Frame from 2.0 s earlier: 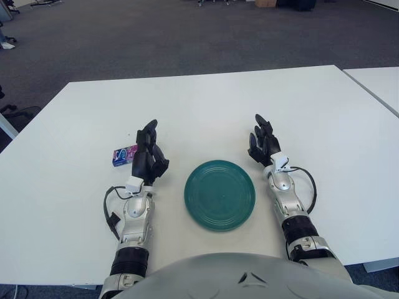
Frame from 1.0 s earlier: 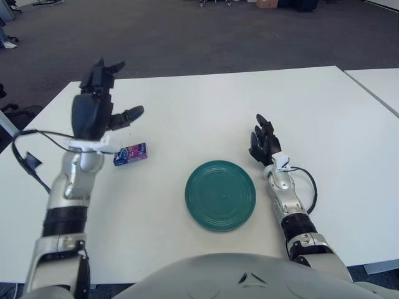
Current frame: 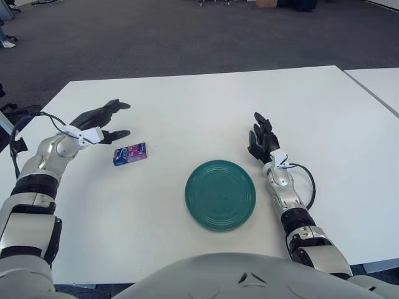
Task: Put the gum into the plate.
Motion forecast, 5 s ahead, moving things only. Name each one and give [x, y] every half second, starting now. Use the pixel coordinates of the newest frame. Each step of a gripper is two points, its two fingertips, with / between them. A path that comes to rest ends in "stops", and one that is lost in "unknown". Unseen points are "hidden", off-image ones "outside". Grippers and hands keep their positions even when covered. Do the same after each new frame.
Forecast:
blue and pink gum pack: [130, 154] [131, 154] [132, 154] [133, 153] [133, 153] [133, 153] [131, 154] [129, 154] [123, 154] [111, 154] [109, 153]
left gripper: [130, 132]/[130, 107] [139, 147]/[141, 124] [145, 155]/[148, 132] [149, 159]/[151, 135] [153, 162]/[154, 137] [153, 163]/[153, 137] [151, 162]/[151, 139] [146, 160]/[147, 141] [137, 161]/[140, 144] [122, 161]/[125, 144] [119, 162]/[124, 144]
right gripper: [251, 131]/[255, 113] [253, 129]/[256, 112] [253, 128]/[256, 112] [253, 128]/[257, 112] [253, 128]/[257, 112] [256, 128]/[260, 111] [260, 127]/[264, 111] [263, 126]/[266, 110] [267, 125]/[270, 110] [270, 124]/[274, 110] [273, 124]/[277, 110]

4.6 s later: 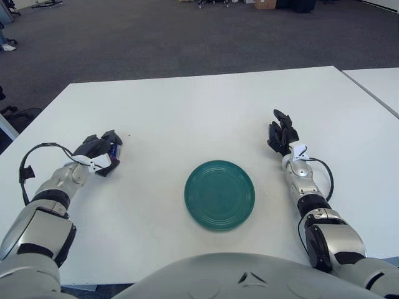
blue and pink gum pack: [108, 154] [109, 153] [110, 152] [111, 151] hidden hidden hidden [196, 154] hidden hidden [199, 152]
left gripper: [119, 161]/[122, 144] [119, 162]/[125, 144] [120, 162]/[128, 144] [129, 160]/[140, 145] [152, 157]/[166, 149] [173, 162]/[188, 160] [187, 163]/[203, 166] [193, 164]/[209, 168] [204, 169]/[219, 175] [212, 175]/[227, 183] [214, 178]/[229, 185]
right gripper: [271, 124]/[274, 110] [274, 124]/[277, 110] [277, 125]/[280, 111] [277, 126]/[280, 112] [275, 127]/[277, 112] [273, 128]/[276, 112] [270, 129]/[275, 113] [268, 130]/[274, 114] [268, 130]/[274, 114] [268, 130]/[274, 114] [266, 133]/[271, 116]

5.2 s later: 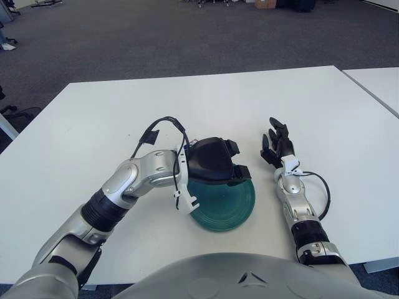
left gripper: [214, 178]/[229, 185] [204, 160]/[219, 151] [189, 146]/[206, 117] [171, 151]/[194, 114] [163, 161]/[195, 124] [167, 158]/[197, 122] [172, 154]/[199, 121] [176, 152]/[200, 121] [178, 155]/[199, 128] [181, 158]/[199, 136] [182, 161]/[199, 140]

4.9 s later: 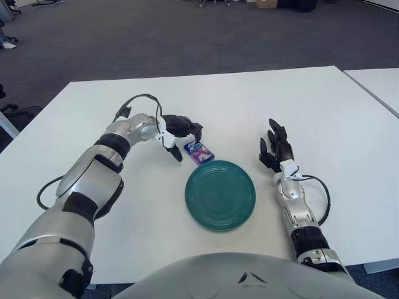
blue and pink gum pack: [199, 152] [199, 151] [199, 150] [199, 150] [199, 149] [198, 148] [196, 148] [194, 146] [194, 137] [193, 131] [194, 128]
left gripper: [181, 161]/[198, 140] [185, 162]/[201, 141] [188, 163]/[204, 142] [190, 162]/[205, 141] [193, 157]/[204, 140] [192, 148]/[201, 140] [190, 143]/[198, 140] [188, 139]/[197, 139] [186, 129]/[195, 128] [183, 117]/[192, 115] [182, 111]/[191, 108]

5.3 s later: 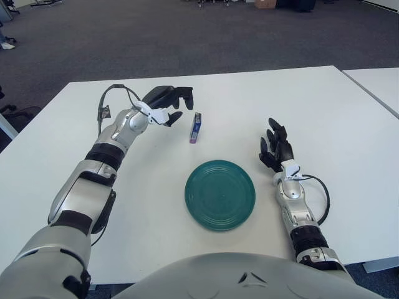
blue and pink gum pack: [196, 128] [208, 135] stops
left gripper: [182, 112]/[191, 110] [181, 112]/[191, 110] [181, 110]/[189, 108] [187, 118]/[190, 105] [195, 125]/[194, 107] [203, 132]/[199, 111] [199, 138]/[199, 115] [204, 139]/[200, 119] [206, 143]/[201, 123] [206, 146]/[201, 125] [208, 146]/[202, 126]
right gripper: [262, 137]/[269, 118] [262, 137]/[269, 118] [261, 137]/[269, 118] [261, 137]/[268, 117] [260, 137]/[267, 118] [259, 138]/[266, 118] [256, 140]/[265, 120] [255, 140]/[263, 121] stops

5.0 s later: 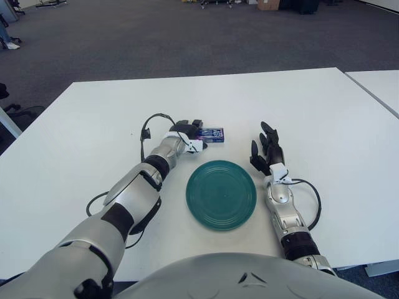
left gripper: [208, 146]/[202, 126] [208, 145]/[201, 126] [208, 144]/[201, 125] [208, 144]/[202, 125] [210, 145]/[205, 125] [216, 146]/[210, 127] [216, 146]/[211, 127] [217, 146]/[212, 128] [215, 146]/[214, 128] [210, 146]/[213, 128] [206, 146]/[210, 128]

